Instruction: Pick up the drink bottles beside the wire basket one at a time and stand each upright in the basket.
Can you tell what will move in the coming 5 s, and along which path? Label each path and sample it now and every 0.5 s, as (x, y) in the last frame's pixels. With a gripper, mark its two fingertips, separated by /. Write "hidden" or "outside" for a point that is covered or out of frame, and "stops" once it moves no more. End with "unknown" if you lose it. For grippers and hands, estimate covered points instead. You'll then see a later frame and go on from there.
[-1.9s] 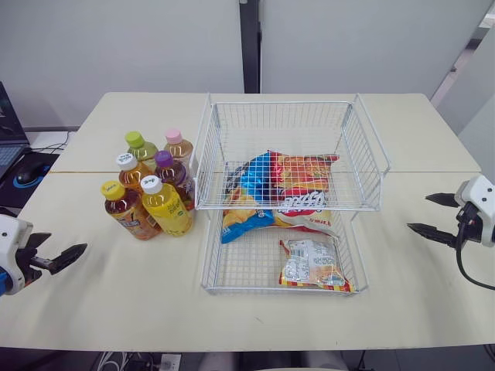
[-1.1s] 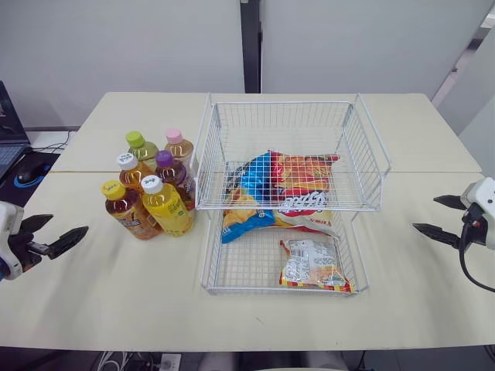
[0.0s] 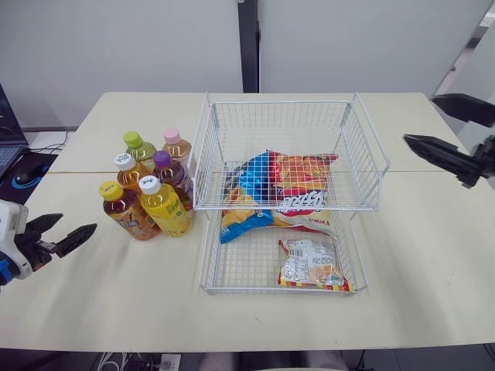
iced tea bottle with yellow cap: (130, 211) (130, 211) (130, 211) (130, 211) (130, 211) (130, 211) (128, 210) (126, 210) (115, 207) (85, 150) (84, 94)
left gripper: (63, 214)/(97, 224) (63, 221)/(98, 230) (61, 224)/(96, 233) (52, 202)/(90, 216) (67, 181)/(106, 194) (89, 172)/(125, 184) (100, 174)/(128, 183) (107, 176)/(125, 182) (95, 169)/(111, 175) (61, 95)/(77, 106) (34, 36)/(50, 51)
right gripper: (430, 100)/(403, 136) (316, 148)/(313, 202) (295, 157)/(295, 211) (281, 161)/(284, 217) (272, 163)/(276, 218) (269, 162)/(272, 217) (267, 164)/(270, 219) (267, 163)/(269, 218) (265, 158)/(266, 213) (265, 150)/(263, 204) (267, 142)/(263, 194)

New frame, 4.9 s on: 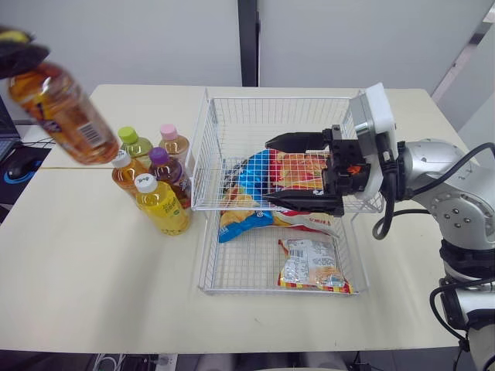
iced tea bottle with yellow cap: (60, 104) (179, 50) (269, 64) (295, 74) (316, 82) (320, 84) (323, 86) stops
left gripper: (34, 36)/(50, 51) outside (274, 0)/(286, 0) (309, 10)/(319, 19) (337, 17)/(347, 34) (338, 10)/(354, 32) (338, 4)/(361, 29) (263, 11)/(293, 35) (138, 27)/(175, 46) (47, 89)/(82, 99) (60, 140)/(95, 145)
right gripper: (265, 145)/(261, 197) (279, 133)/(270, 182) (295, 119)/(281, 169) (354, 110)/(337, 159) (402, 103)/(382, 151) (401, 102)/(380, 150) (401, 101)/(377, 150) (390, 101)/(367, 151) (372, 101)/(351, 153) (343, 109)/(328, 163) (315, 124)/(309, 180)

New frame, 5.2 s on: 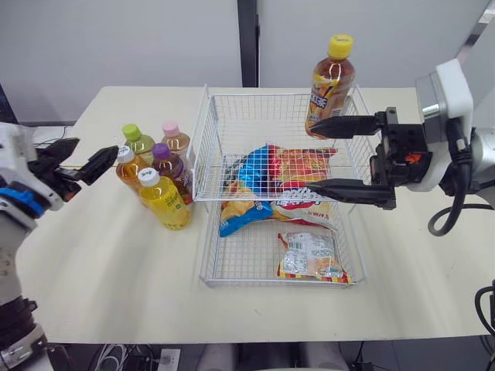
orange drink bottle with white cap: (139, 179) (139, 179) (138, 175) (124, 173) (93, 134) (111, 74) (216, 55) (271, 83) (286, 87) (281, 86) (281, 86)
left gripper: (80, 138)/(119, 146) (97, 142)/(135, 148) (111, 141)/(142, 149) (109, 137)/(125, 141) (71, 81)/(90, 90) (43, 11)/(64, 26) outside (288, 22)/(297, 37) (304, 32)/(314, 46) (291, 15)/(311, 39) (188, 38)/(217, 58)
right gripper: (309, 129)/(306, 185) (306, 131)/(305, 187) (306, 133)/(303, 189) (305, 129)/(303, 186) (308, 124)/(305, 181) (328, 115)/(320, 170) (361, 107)/(348, 157) (381, 113)/(364, 160) (385, 106)/(366, 155) (386, 105)/(366, 154) (354, 112)/(338, 162)

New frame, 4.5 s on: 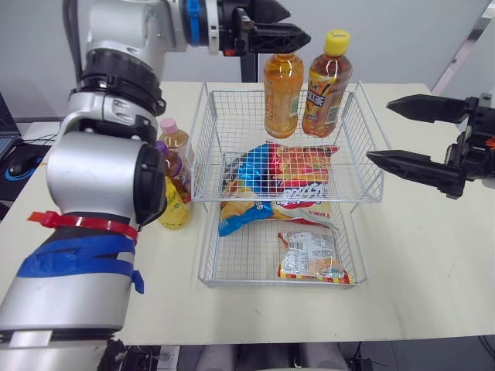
green tea bottle with green cap: hidden hidden hidden (143, 154) (143, 154) (142, 152) (139, 150) (136, 148) (133, 147) (111, 135) (91, 72)
left gripper: (291, 15)/(311, 39) (188, 38)/(217, 58) (84, 62)/(123, 77) (15, 101)/(59, 111) (56, 119)/(96, 127) (100, 113)/(136, 121) (112, 111)/(143, 118) (114, 112)/(139, 117) (117, 113)/(135, 116) (95, 95)/(112, 100) outside
right gripper: (386, 105)/(366, 154) (354, 112)/(338, 162) (322, 118)/(310, 170) (299, 122)/(289, 175) (295, 126)/(286, 178) (293, 130)/(286, 183) (290, 130)/(284, 183) (287, 129)/(280, 181) (285, 127)/(275, 179) (282, 131)/(274, 185) (290, 118)/(284, 175)

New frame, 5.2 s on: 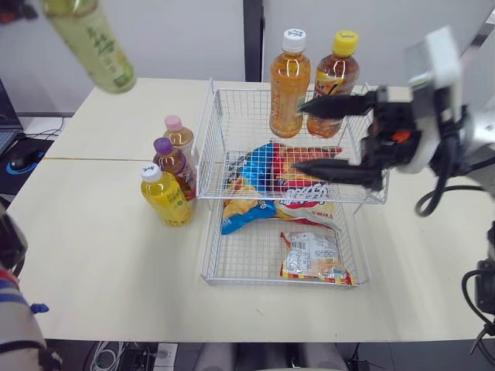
green tea bottle with green cap: (87, 36) (156, 33) (211, 49) (235, 79) (237, 84) stops
left gripper: outside outside outside (246, 18)/(259, 31) (238, 17)/(257, 31) (217, 0)/(241, 10) outside (27, 63)/(67, 82) (93, 146)/(128, 162) (134, 154)/(171, 167) (142, 159)/(172, 170)
right gripper: (297, 108)/(291, 165) (329, 100)/(318, 155) (349, 97)/(335, 151) (357, 102)/(341, 155) (367, 103)/(349, 156) (369, 102)/(351, 154) (360, 113)/(347, 169) (322, 142)/(324, 203) (309, 143)/(315, 202) stops

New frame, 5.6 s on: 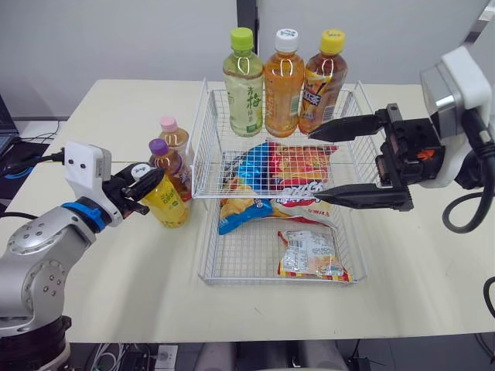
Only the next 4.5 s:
yellow drink bottle with white cap: (161, 197) (160, 133) (159, 68) (184, 27) (295, 77) (317, 107) stops
left gripper: (148, 164)/(165, 169) outside outside outside (321, 0)/(332, 13) (340, 52)/(351, 66) (353, 43)/(368, 72) (340, 16)/(364, 30) (236, 0)/(270, 0) (97, 49)/(136, 57)
right gripper: (307, 136)/(312, 195) (322, 127)/(323, 185) (336, 117)/(335, 174) (353, 110)/(346, 166) (360, 111)/(350, 166) (366, 117)/(354, 170) (386, 104)/(369, 155) (399, 99)/(378, 149) (403, 91)/(380, 142) (372, 100)/(358, 158)

